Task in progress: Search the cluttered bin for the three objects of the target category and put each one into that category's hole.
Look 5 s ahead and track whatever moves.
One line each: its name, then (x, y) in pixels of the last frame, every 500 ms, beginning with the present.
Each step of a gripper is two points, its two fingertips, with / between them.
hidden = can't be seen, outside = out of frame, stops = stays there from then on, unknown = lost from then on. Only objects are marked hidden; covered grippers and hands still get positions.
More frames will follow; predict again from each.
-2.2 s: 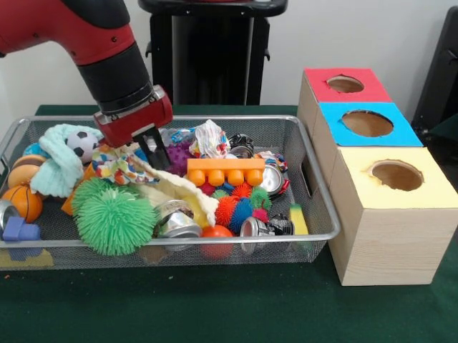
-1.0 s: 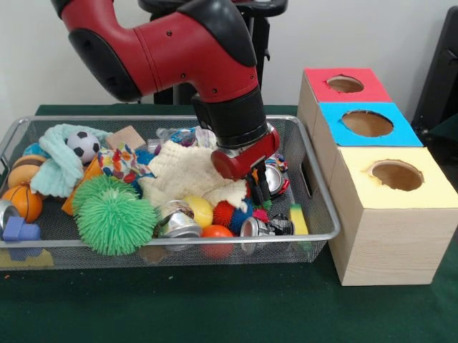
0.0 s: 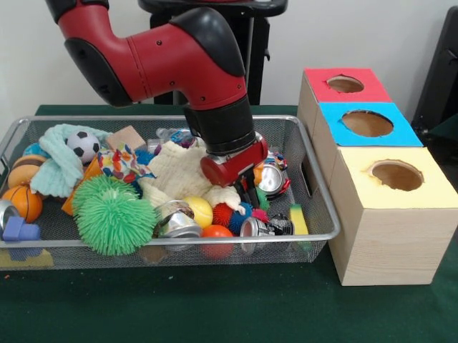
gripper: (251, 210)/(251, 210) (253, 213)/(253, 213) (256, 211)/(241, 221) (261, 211)/(244, 223) (268, 217)/(251, 229) stops

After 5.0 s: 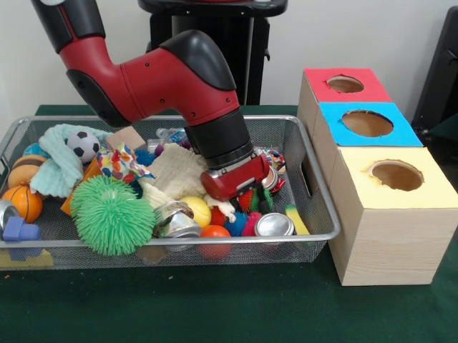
multicolored spiky caterpillar toy: (240, 211) (241, 211) (240, 209) (236, 204) (228, 194) (226, 191) (224, 190) (222, 187) (221, 185) (224, 188) (224, 188)
cream knitted cloth: (182, 178) (181, 179) (179, 178) (173, 179) (172, 176) stops
gripper: (263, 225)/(253, 231) (256, 231)/(256, 231) (249, 220)/(249, 220) (201, 182)/(201, 182) (170, 162)/(170, 162) (163, 156)/(163, 156) (151, 137)/(151, 137) (149, 114)/(149, 114) (155, 109)/(155, 109) (186, 139)/(186, 139) (185, 136)/(185, 136)

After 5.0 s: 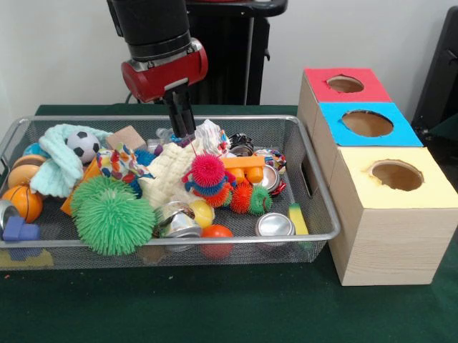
multicolored spiky caterpillar toy: (224, 188) (224, 188) (223, 187) (224, 187) (236, 197) (252, 209) stops
cream knitted cloth: (170, 176) (170, 176) (170, 176) (171, 176) (184, 179) (198, 182) (198, 182) (198, 182) (198, 182) (198, 182) (194, 182)
gripper: (185, 135)/(185, 135) (186, 138)/(186, 138) (185, 143)/(185, 143) (186, 144)/(186, 144) (198, 140)/(175, 153) (200, 145)/(177, 157) (241, 175)/(222, 188) (292, 186)/(279, 198) (281, 191)/(267, 203) (273, 193)/(258, 205) (265, 193)/(249, 204)

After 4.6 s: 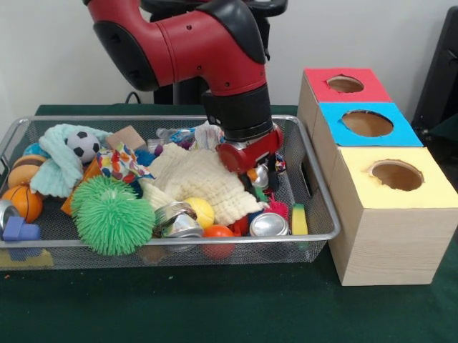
multicolored spiky caterpillar toy: (253, 210) (254, 208) (254, 207) (254, 207) (254, 211) (254, 214) (253, 215) (245, 207) (238, 202) (222, 185) (187, 159)
cream knitted cloth: (198, 182) (194, 182) (185, 182) (184, 182) (184, 184) (182, 186) (181, 187) (180, 187) (177, 184) (164, 176) (151, 169)
long orange building block: (224, 169) (221, 166) (214, 160) (214, 162) (218, 174) (219, 181) (219, 182) (219, 180) (210, 166) (189, 143) (150, 128)
yellow tennis ball: (198, 214) (198, 214) (198, 214) (198, 214) (198, 214) (198, 214) (198, 214) (197, 214) (193, 211) (179, 203) (175, 196)
crushed silver can: (179, 224) (179, 224) (179, 224) (179, 224) (179, 224) (179, 224) (179, 224) (179, 224) (178, 224) (173, 220) (172, 218)
colorful spotted cloth: (122, 164) (122, 164) (118, 164) (117, 164) (117, 164) (117, 164) (117, 164) (117, 164) (115, 165) (108, 165) (103, 165)
white patterned cloth: (210, 139) (208, 139) hidden hidden hidden hidden hidden hidden hidden (206, 129) (215, 136)
gripper: (274, 193)/(259, 204) (266, 193)/(251, 204) (247, 186)/(228, 197) (244, 185)/(226, 196) (251, 202)/(233, 214) (251, 214)/(232, 225) (248, 219)/(237, 225) (239, 223)/(239, 223) (231, 212)/(231, 212) (203, 180)/(203, 180) (174, 150)/(174, 150)

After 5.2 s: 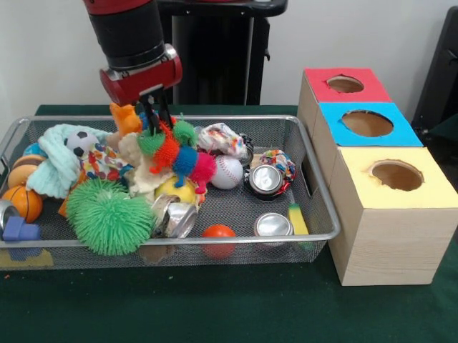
multicolored spiky caterpillar toy: (171, 149) (156, 143) (145, 142) (144, 149) (143, 160) (136, 173) (129, 182) (118, 182) (107, 177) (115, 168) (144, 163)
cream knitted cloth: (147, 168) (155, 175) (160, 178) (162, 180) (167, 180) (171, 176) (170, 175) (168, 176) (168, 178) (175, 179) (181, 185)
long orange building block: (131, 124) (139, 126) (150, 129) (158, 132) (161, 133) stops
yellow tennis ball: (176, 194) (186, 200) (191, 202) (194, 204) (197, 208) (198, 210) (198, 210) (198, 210) (199, 211) (208, 214) (221, 212)
crushed silver can: (174, 217) (177, 219) (179, 219) (180, 220) (182, 220) (182, 221) (182, 222) (182, 222) (182, 222) (187, 225) (195, 229)
colorful spotted cloth: (102, 164) (99, 165) (97, 165) (96, 165) (94, 167) (85, 173) (77, 179) (63, 183) (50, 185) (65, 175) (78, 173)
red-orange ball: (218, 242) (218, 242) (218, 242) (219, 242) (219, 242) (219, 242) (219, 242) (219, 242) (220, 242) (226, 241) (235, 240)
gripper: (162, 135)/(162, 135) (146, 125)/(146, 125) (132, 125)/(132, 125) (134, 132)/(134, 132) (134, 148)/(134, 148) (123, 164)/(123, 164) (113, 183)/(113, 183) (107, 187)/(107, 187) (91, 180)/(91, 180) (102, 164)/(102, 164) (138, 147)/(138, 147)

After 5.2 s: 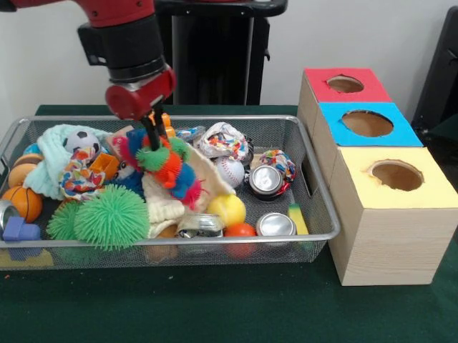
multicolored spiky caterpillar toy: (161, 162) (203, 161) (210, 150) (211, 150) (221, 151) (233, 157) (234, 165) (226, 175) (224, 178) stops
cream knitted cloth: (185, 188) (192, 192) (198, 188) (200, 187) (205, 186) (211, 186) (213, 188) (209, 193) stops
long orange building block: (162, 131) (161, 131) (159, 134) (159, 134) (164, 137) (174, 136) (176, 136) (168, 140) stops
yellow tennis ball: (227, 211) (254, 209) (265, 204) (270, 204) stops
white patterned cloth: (223, 141) (231, 140) (243, 138) (247, 137) (253, 137) (258, 138) stops
gripper: (164, 150)/(164, 150) (211, 151)/(211, 151) (215, 136)/(215, 136) (212, 139)/(212, 139) (220, 143)/(220, 143) (237, 149)/(237, 149) (237, 159)/(237, 159) (221, 172)/(221, 172) (219, 177)/(219, 177) (218, 179)/(218, 179) (225, 179)/(211, 183)

